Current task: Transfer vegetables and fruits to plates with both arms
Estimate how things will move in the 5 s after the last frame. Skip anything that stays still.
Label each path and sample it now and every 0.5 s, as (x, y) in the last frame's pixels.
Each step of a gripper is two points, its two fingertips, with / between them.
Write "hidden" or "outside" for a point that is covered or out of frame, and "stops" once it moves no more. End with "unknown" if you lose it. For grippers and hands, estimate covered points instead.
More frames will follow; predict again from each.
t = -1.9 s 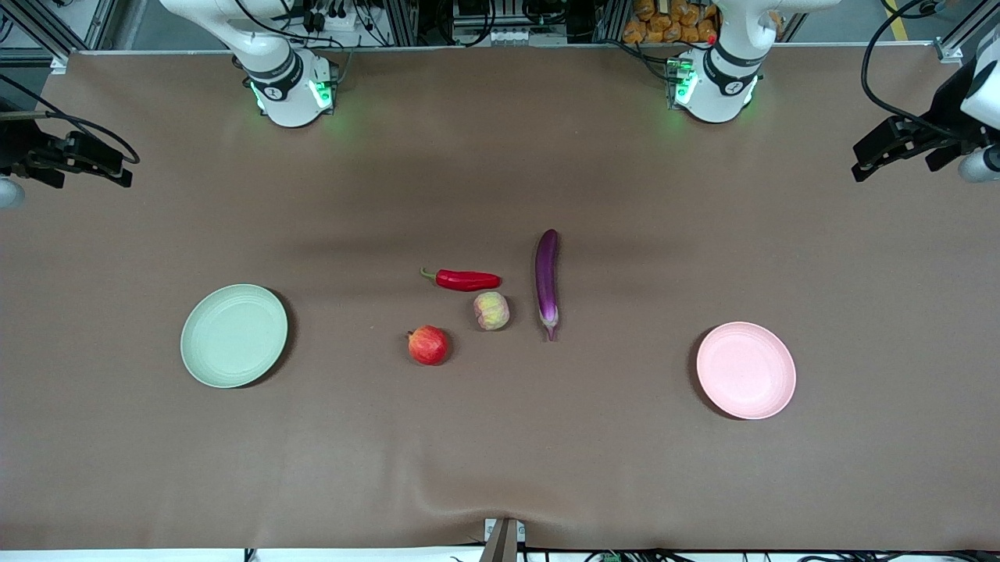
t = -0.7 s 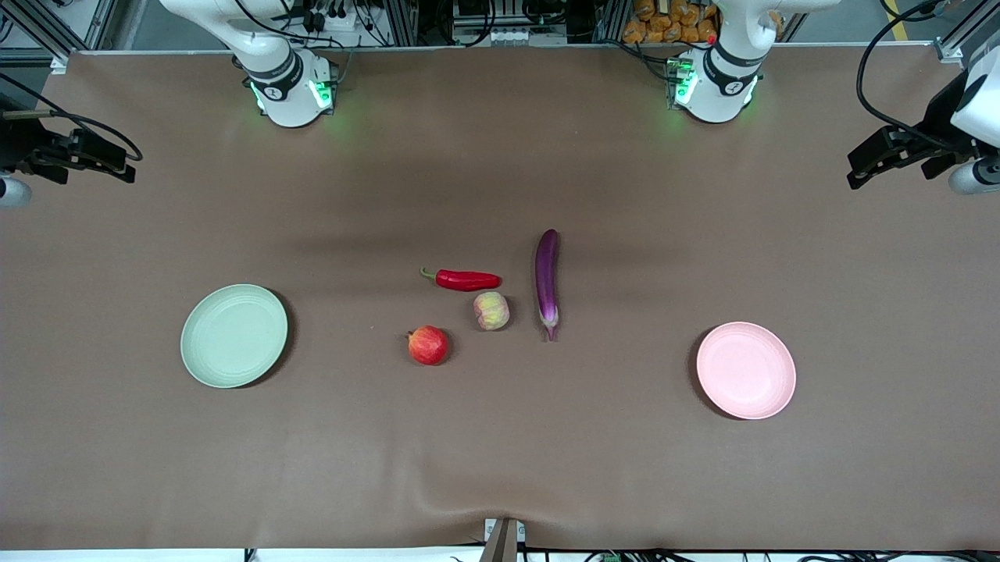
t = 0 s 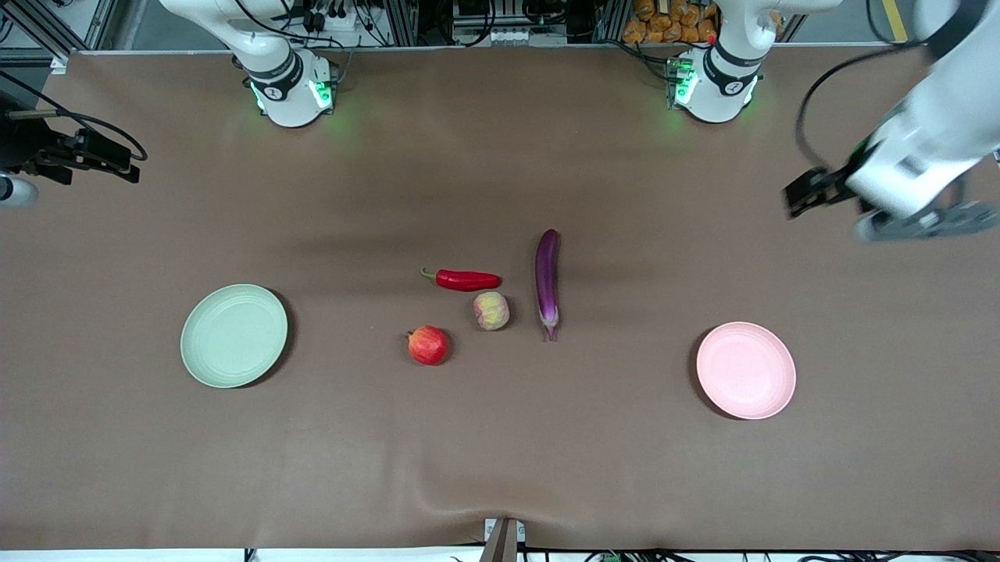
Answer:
purple eggplant: (547, 283) (547, 283) (547, 283) (549, 288) (660, 328) (752, 357) (788, 369) (765, 372) (750, 374) stops
red pomegranate: (427, 345) (427, 345) (427, 345) (427, 345) (427, 345) hidden hidden (410, 344) (314, 323) (225, 308) (227, 309)
robot's left gripper: (791, 214)/(855, 209) (624, 271)/(672, 257) (531, 269)/(571, 260) (528, 275)/(547, 271) (617, 320)/(635, 315) (769, 351)/(787, 346) (766, 363)/(782, 358) (752, 361)/(770, 356) (743, 375)/(786, 364) (678, 363)/(720, 348) (562, 323)/(599, 299)
robot's right gripper: (74, 179)/(136, 177) (155, 211)/(212, 203) (231, 250)/(281, 241) (278, 276)/(323, 266) (369, 338)/(406, 311) (407, 374)/(435, 339) (416, 369)/(446, 339) (407, 357)/(434, 333) (294, 325)/(324, 300) (207, 323)/(229, 296) (213, 325)/(236, 292)

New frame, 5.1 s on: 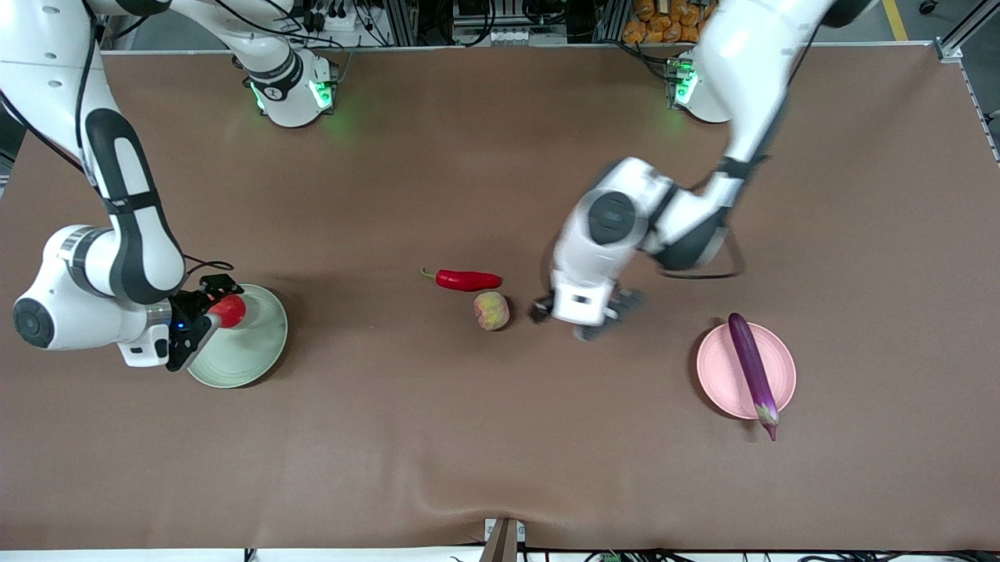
red chili pepper: (464, 279) (464, 279) (464, 279) (465, 278) (500, 272) (595, 282) (655, 315) (715, 347) (760, 372) stops
yellow-pink peach: (491, 311) (491, 311) (491, 311) (491, 311) (491, 311) (489, 312) (481, 318) (473, 324) (434, 325) (305, 312) (241, 314)
robot's left gripper: (545, 318)/(581, 293) (457, 297)/(483, 266) (449, 290)/(468, 258) (452, 289)/(461, 274) (470, 265)/(478, 254) (594, 294)/(605, 282) (702, 336)/(714, 327) (728, 361)/(740, 353) (746, 372)/(758, 364) stops
robot's right gripper: (215, 322)/(239, 290) (291, 324)/(317, 298) (339, 339)/(368, 320) (366, 336)/(390, 327) (396, 321)/(420, 322) (440, 314)/(470, 309) (475, 318)/(510, 296) (477, 330)/(509, 304) (427, 349)/(454, 332) (266, 312)/(295, 296) (229, 320)/(255, 303)

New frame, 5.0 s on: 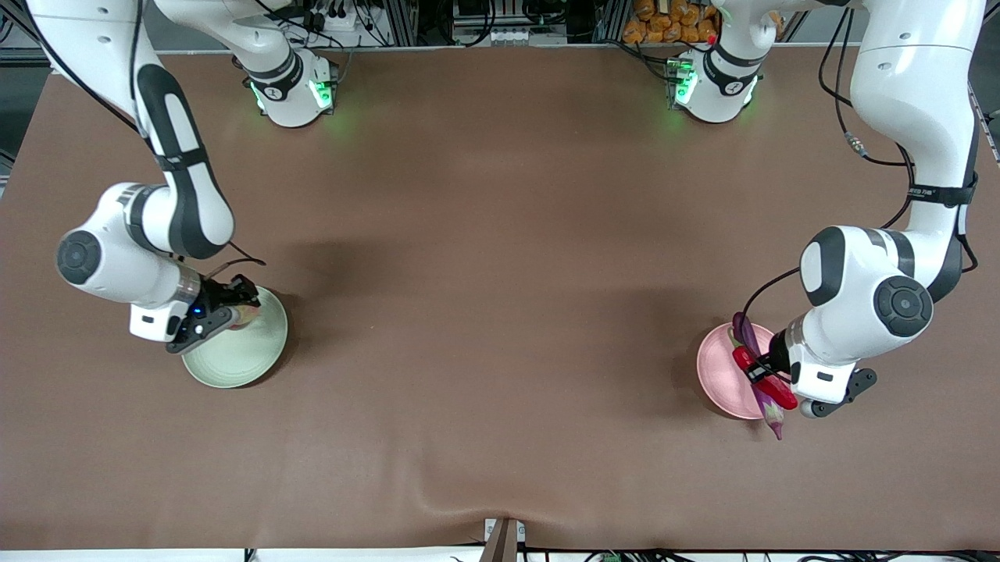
red chili pepper: (764, 378) (759, 376) (755, 376) (753, 375) (749, 376) (742, 380) (734, 384) stops
yellow-pink peach: (241, 314) (260, 341) (248, 359) stops
robot's left gripper: (746, 375)/(758, 367) (742, 374)/(754, 366) (737, 374)/(749, 366) (735, 374)/(748, 366) (732, 375)/(744, 367) (717, 380)/(732, 375) (736, 402)/(781, 387) (789, 346)/(846, 329) (797, 226)/(862, 214) (828, 212)/(897, 207) (830, 204)/(897, 198)
robot's right gripper: (228, 320)/(254, 303) (214, 322)/(250, 296) (145, 274)/(189, 250) (50, 206)/(111, 194) (7, 169)/(76, 167) outside/(63, 156) (14, 152)/(81, 156) (15, 153)/(83, 157) (18, 153)/(86, 157) (22, 150)/(89, 154) (32, 151)/(100, 154)

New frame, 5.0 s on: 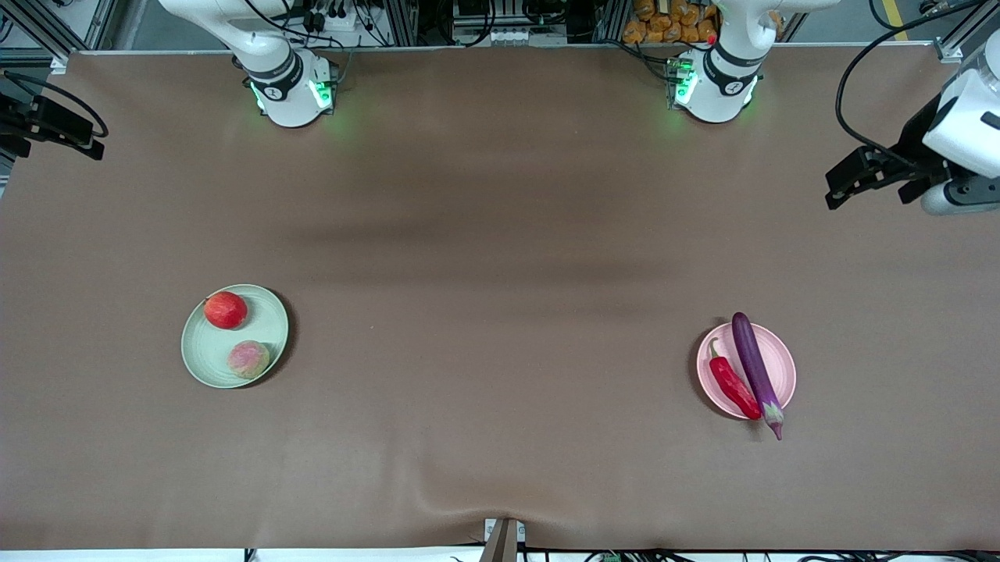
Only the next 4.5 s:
robot's left gripper: (830, 205)/(897, 199) (844, 173)/(910, 165) (860, 156)/(928, 146) (860, 154)/(927, 144) (856, 153)/(924, 143) (856, 153)/(923, 143) (859, 152)/(927, 142) (865, 152)/(932, 142) stops

